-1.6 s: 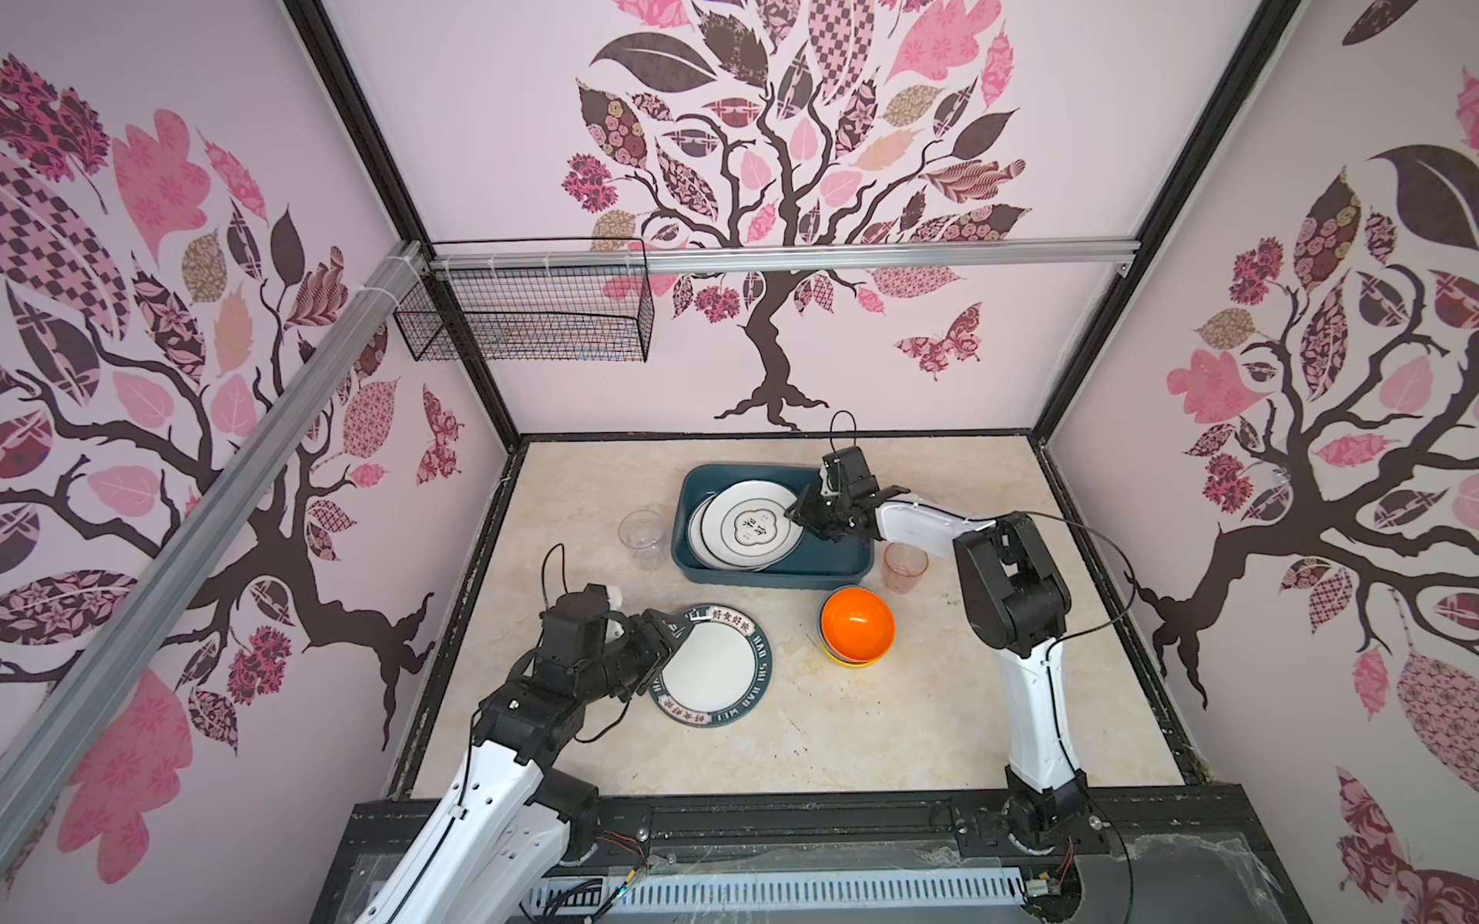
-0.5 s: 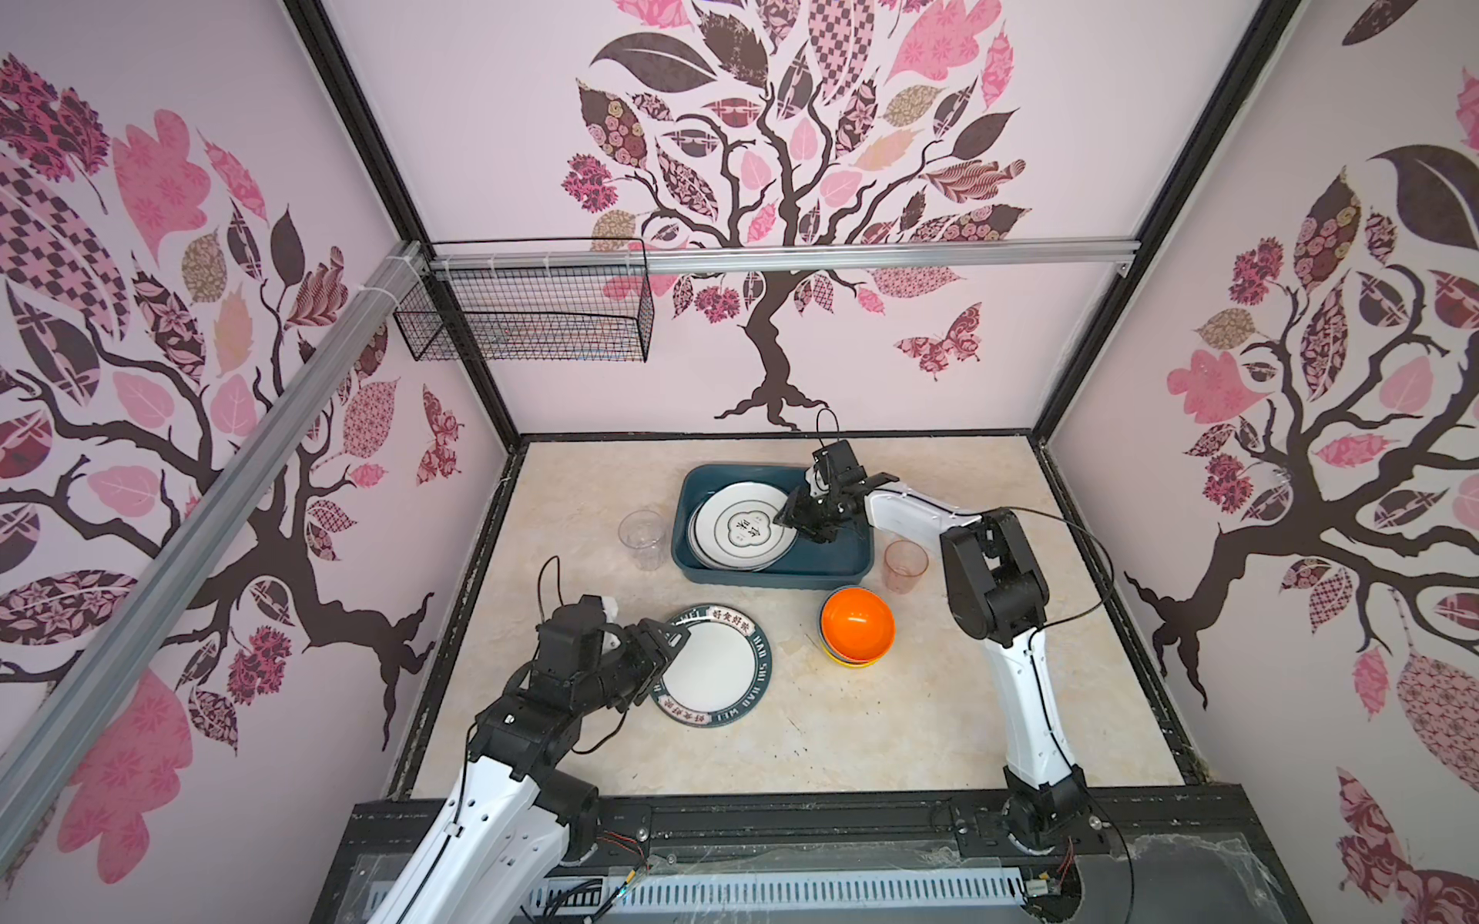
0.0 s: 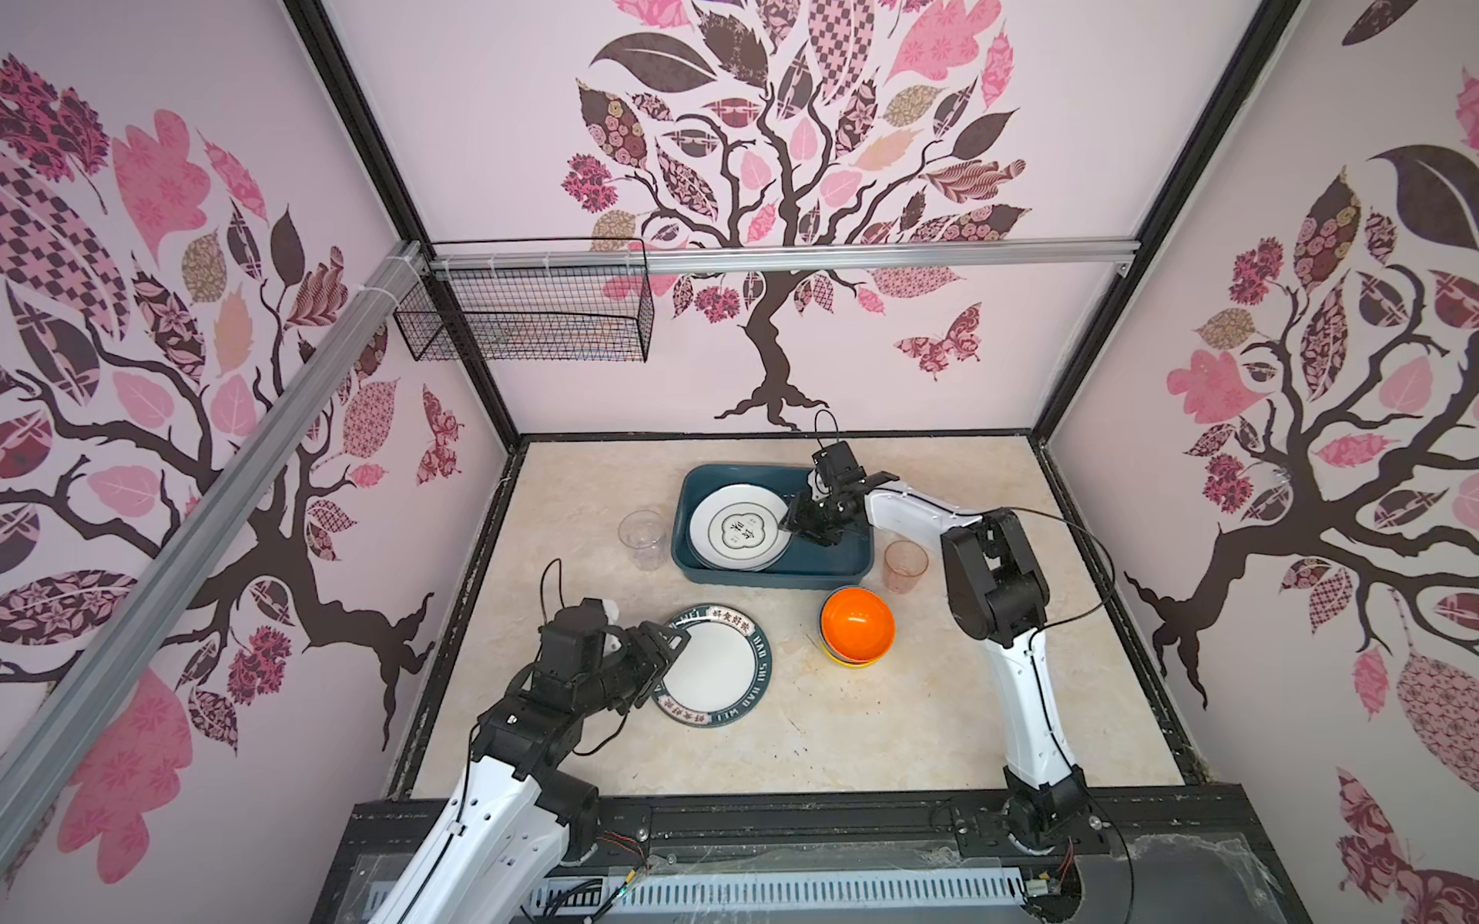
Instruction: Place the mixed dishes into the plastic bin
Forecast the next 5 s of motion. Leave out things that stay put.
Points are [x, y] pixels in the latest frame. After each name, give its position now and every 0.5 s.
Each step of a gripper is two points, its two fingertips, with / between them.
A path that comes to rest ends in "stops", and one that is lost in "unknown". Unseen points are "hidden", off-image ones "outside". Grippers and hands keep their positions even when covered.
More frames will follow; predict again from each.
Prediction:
robot's left gripper: [670, 663]/[689, 637] [655, 678]/[679, 653] [640, 689]/[668, 665] [637, 696]/[668, 670] [647, 699]/[673, 677] [653, 700]/[676, 681] [657, 700]/[676, 684] stops
robot's right gripper: [780, 525]/[799, 534] [802, 513]/[821, 521] [773, 570]/[795, 570] [743, 620]/[769, 615] [740, 624]/[766, 619] [737, 623]/[762, 618] [734, 624]/[757, 620] [733, 627]/[755, 623] [736, 626]/[752, 623] stops

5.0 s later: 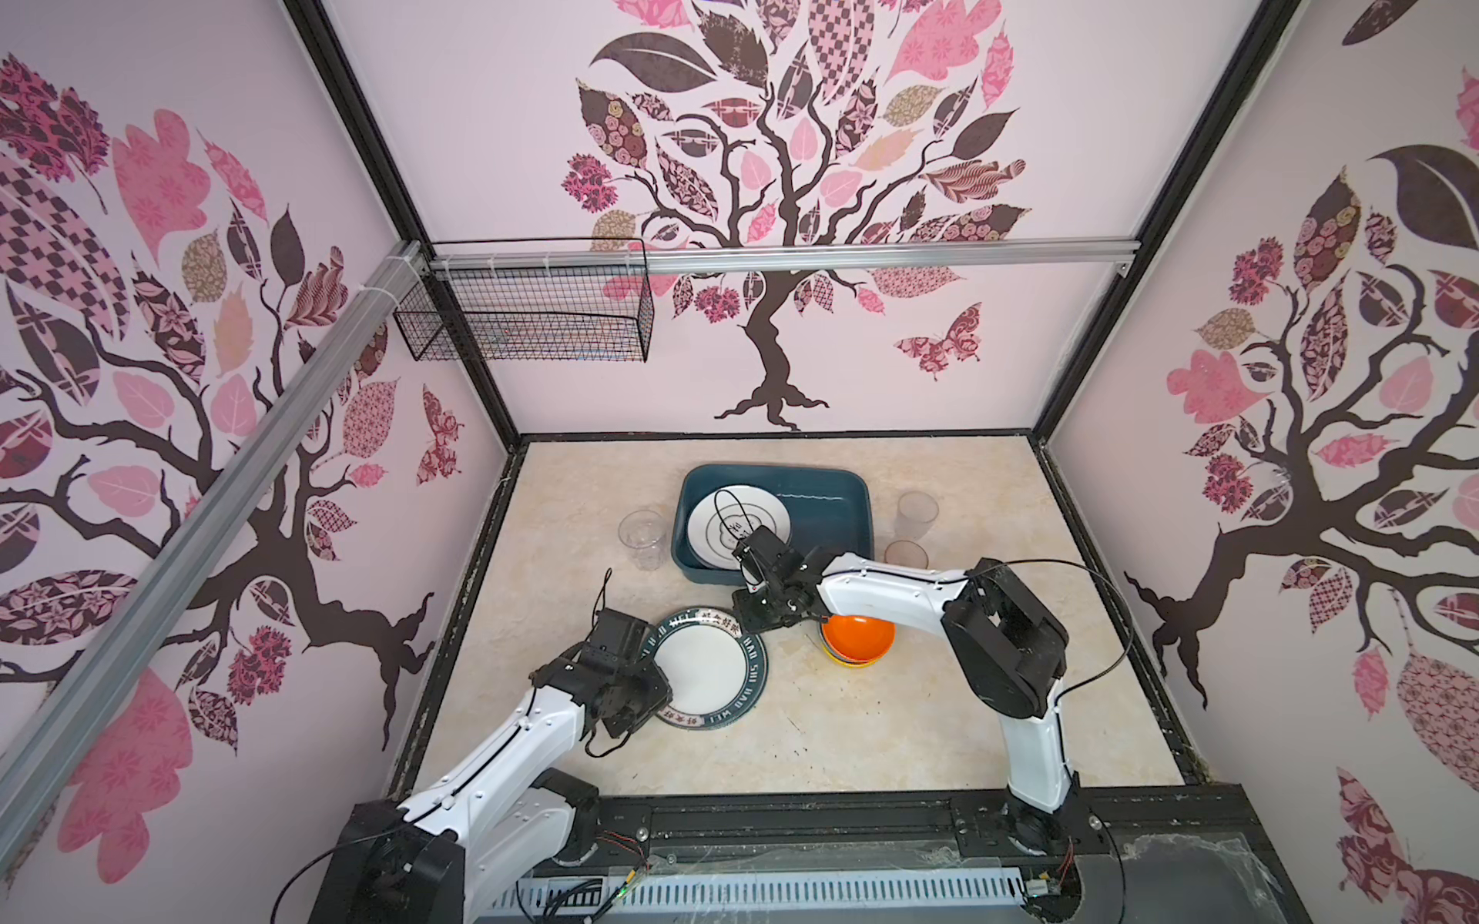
white plate with green lettered rim: [705, 668] [700, 670] [694, 673] [692, 674] [693, 672] [693, 667] [706, 652] [724, 632] [743, 612] [758, 584] [773, 556]
robot's left gripper: [656, 707]/[671, 694] [652, 707]/[667, 694] [649, 709]/[666, 693] [647, 709]/[660, 697] [652, 699]/[658, 694] [653, 693]/[655, 691] [665, 671]/[667, 669] [699, 642]/[700, 640] [707, 629]/[709, 627] [702, 629]/[712, 617] [683, 636]/[701, 617]
robot's right gripper: [739, 624]/[744, 623] [733, 629]/[740, 627] [731, 634]/[738, 633] [728, 639]/[735, 638] [729, 639]/[738, 637] [729, 631]/[746, 628] [776, 605]/[795, 606] [786, 592]/[804, 599] [788, 589]/[797, 594] [797, 575]/[799, 576] [816, 547]/[818, 549]

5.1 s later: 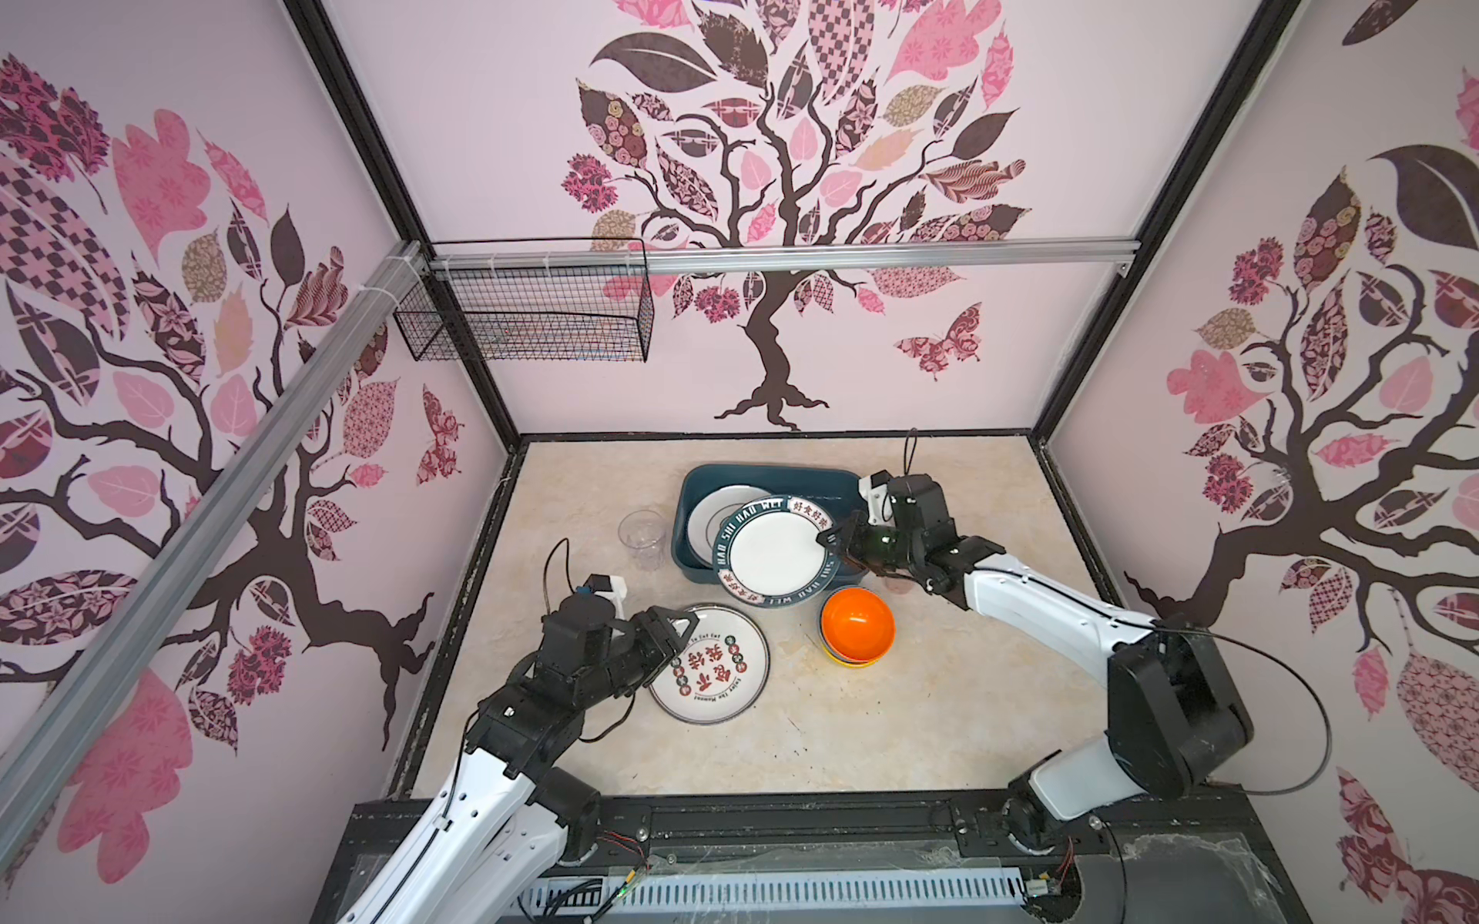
white plate with green lettered rim: [776, 550] [769, 533] [761, 520] [759, 520] [758, 520] [754, 523] [743, 526] stops
robot's left gripper: [679, 639]/[698, 620] [674, 643]/[695, 623] [674, 642]/[694, 622] [673, 643]/[692, 622] [672, 647]/[691, 625] [672, 648]/[690, 626] [673, 650]/[691, 628] [670, 655]/[688, 632] [663, 672]/[684, 648] [648, 688]/[673, 661] [648, 709]/[669, 687]
robot's right gripper: [818, 537]/[821, 538] [809, 509]/[812, 510] [799, 510]/[801, 511] [796, 513]/[799, 514] [794, 510]/[796, 511] [787, 508]/[797, 514] [782, 506]/[794, 511] [788, 515]/[801, 521] [792, 520]/[809, 525] [778, 579]/[798, 584] [780, 610]/[796, 614]

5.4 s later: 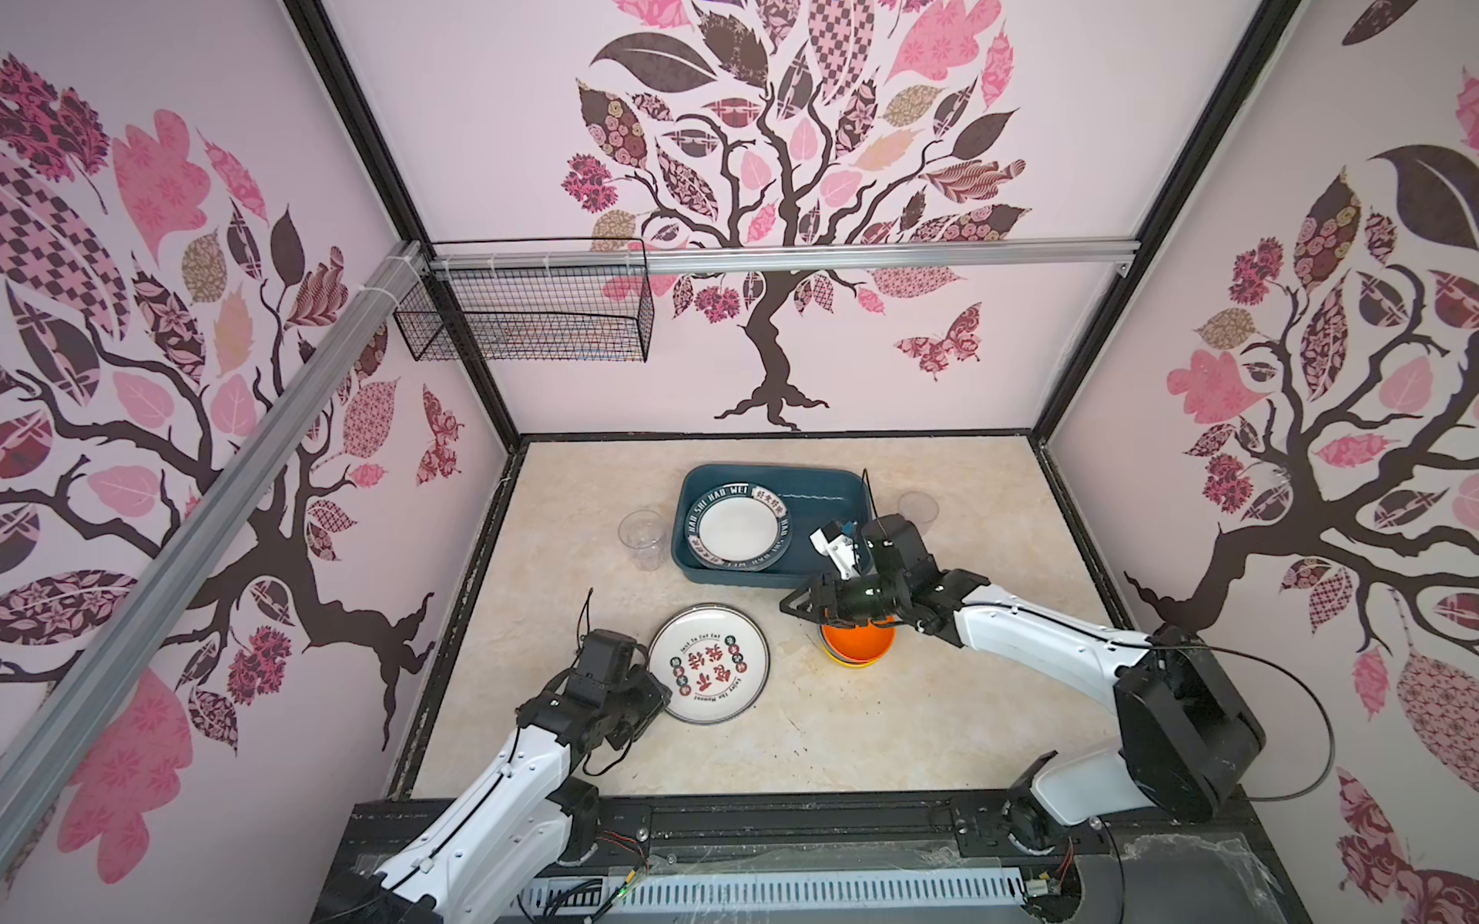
white plate with red characters: [707, 663] [709, 661] [714, 654] [705, 660] [707, 646] [717, 621] [733, 608] [750, 587] [767, 553] [772, 521] [765, 515]
robot's left gripper: [656, 709]/[670, 692] [662, 696]/[670, 687] [669, 680]/[672, 677] [656, 692]/[658, 690] [656, 675]/[657, 673] [667, 649]/[669, 647] [680, 635]/[682, 634] [678, 633]/[687, 622] [667, 639]/[684, 617] [660, 646]/[681, 619] [660, 649]/[682, 621]
robot's right gripper: [780, 608]/[796, 612] [781, 609]/[797, 612] [782, 606]/[798, 610] [783, 606]/[800, 610] [781, 595]/[798, 599] [782, 592]/[799, 596] [780, 590]/[790, 593] [787, 582]/[790, 583] [819, 536]/[821, 538] [816, 511]/[819, 513] [807, 507]/[809, 508]

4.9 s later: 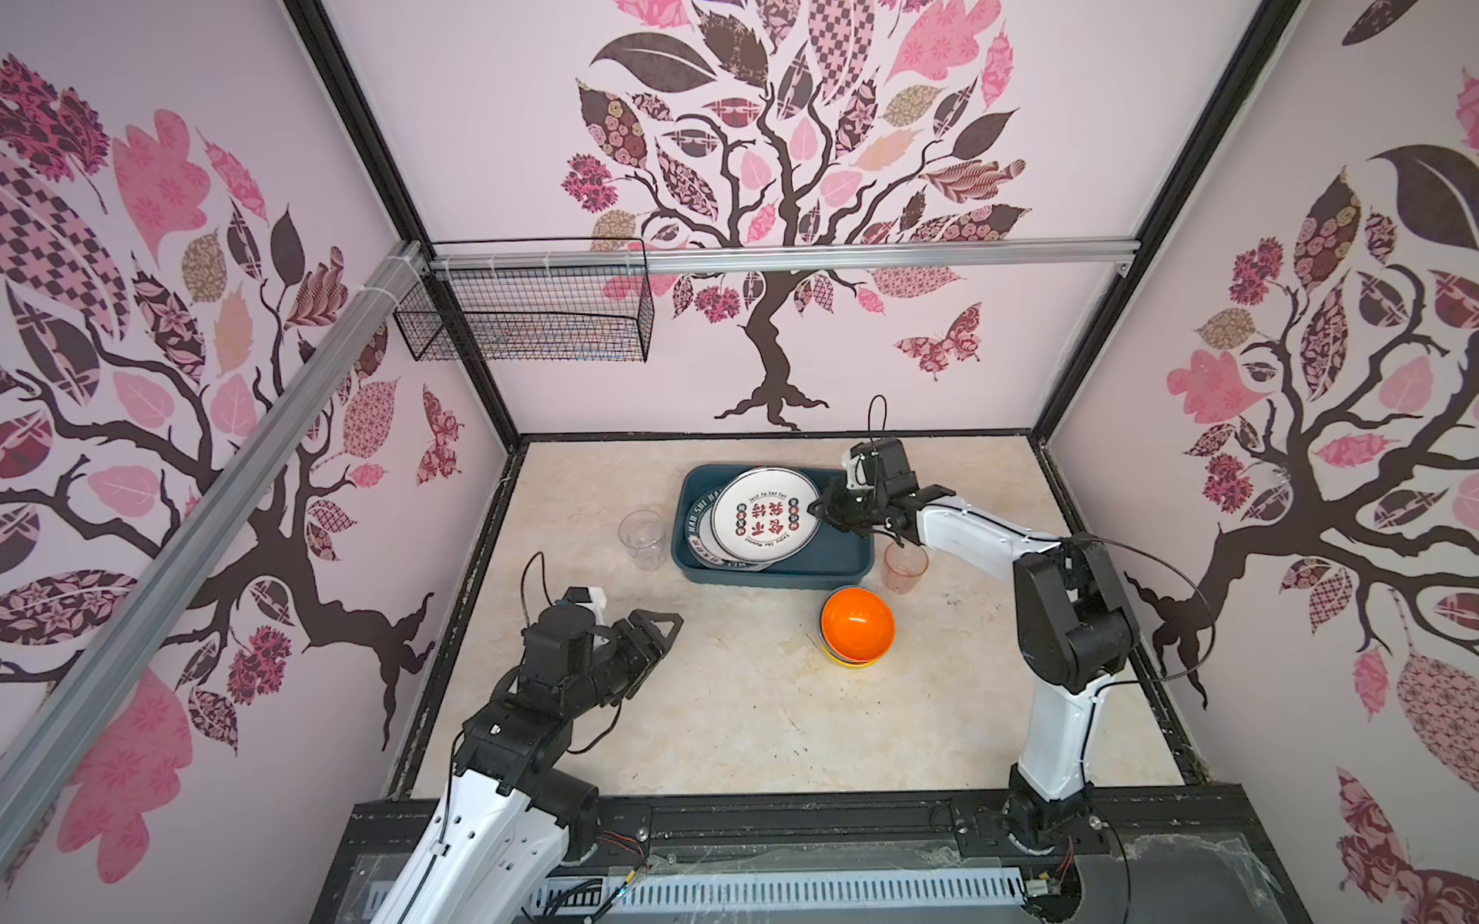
white plate with red characters: [767, 515] [761, 514] [757, 514] [753, 517] [752, 518] [744, 520] stops
robot's left gripper: [660, 649]/[682, 621] [660, 649]/[682, 621] [661, 650]/[682, 622] [661, 650]/[682, 622] [661, 651]/[682, 622] [661, 653]/[682, 625] [660, 656]/[681, 627] [660, 656]/[680, 628] [655, 656]/[684, 625] [676, 625]/[705, 601] [723, 620]/[753, 606]
robot's right gripper: [809, 507]/[812, 509] [803, 508]/[806, 510] [799, 504]/[801, 505] [795, 510]/[797, 512] [789, 507]/[798, 512] [782, 505]/[792, 510] [779, 508]/[793, 515] [782, 510]/[798, 518] [806, 501]/[829, 509] [842, 531]/[864, 536] [881, 597]/[903, 602]

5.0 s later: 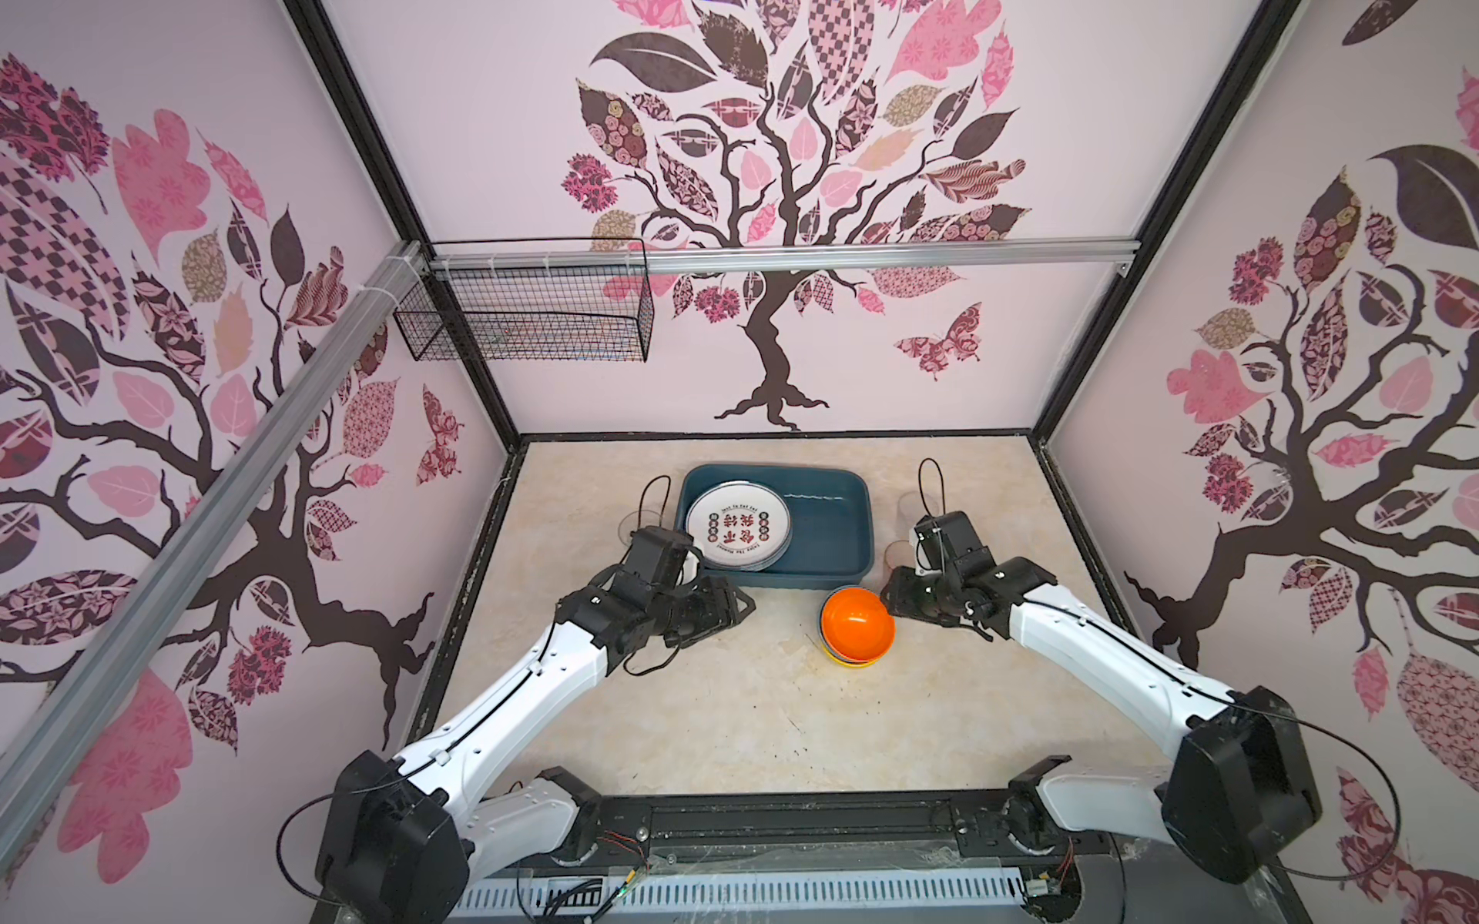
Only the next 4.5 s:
orange bowl: [857, 624] [857, 624] [857, 623] [853, 619] [854, 610] [848, 572] [840, 527] [831, 504] stops
robot's left gripper: [723, 620]/[753, 606] [730, 622]/[761, 608] [729, 629]/[759, 615] [728, 630]/[758, 616] [728, 628]/[758, 613] [718, 630]/[751, 616] [707, 622]/[739, 607] [695, 624]/[727, 608] [691, 632]/[723, 615] [689, 638]/[722, 620]
robot's right gripper: [881, 597]/[903, 602] [884, 615]/[902, 620] [877, 621]/[890, 624] [883, 626]/[886, 626] [887, 618]/[890, 618] [880, 570]/[883, 570] [873, 533]/[876, 533] [854, 502]/[857, 502] stops

